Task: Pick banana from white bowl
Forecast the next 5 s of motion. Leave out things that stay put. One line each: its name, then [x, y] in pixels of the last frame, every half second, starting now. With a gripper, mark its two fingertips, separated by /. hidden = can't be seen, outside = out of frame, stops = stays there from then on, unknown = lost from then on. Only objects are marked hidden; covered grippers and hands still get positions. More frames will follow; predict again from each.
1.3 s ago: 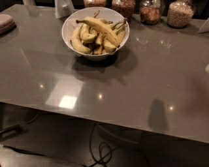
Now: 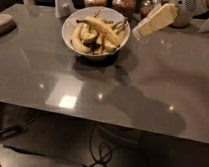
long yellow banana: [101, 29] [101, 29] [101, 29] [101, 29] [101, 29] [101, 29] [101, 29] [101, 29] [102, 29] [103, 29] [104, 25]
robot gripper: [136, 35]/[136, 31] [126, 32]/[126, 28] [116, 28]/[116, 25] [107, 27]/[108, 23] [103, 29]/[105, 23] [101, 33]/[107, 15] [100, 34]/[106, 16] [101, 34]/[105, 21] [101, 34]/[105, 23] [102, 34]/[106, 25] [104, 32]/[107, 22]

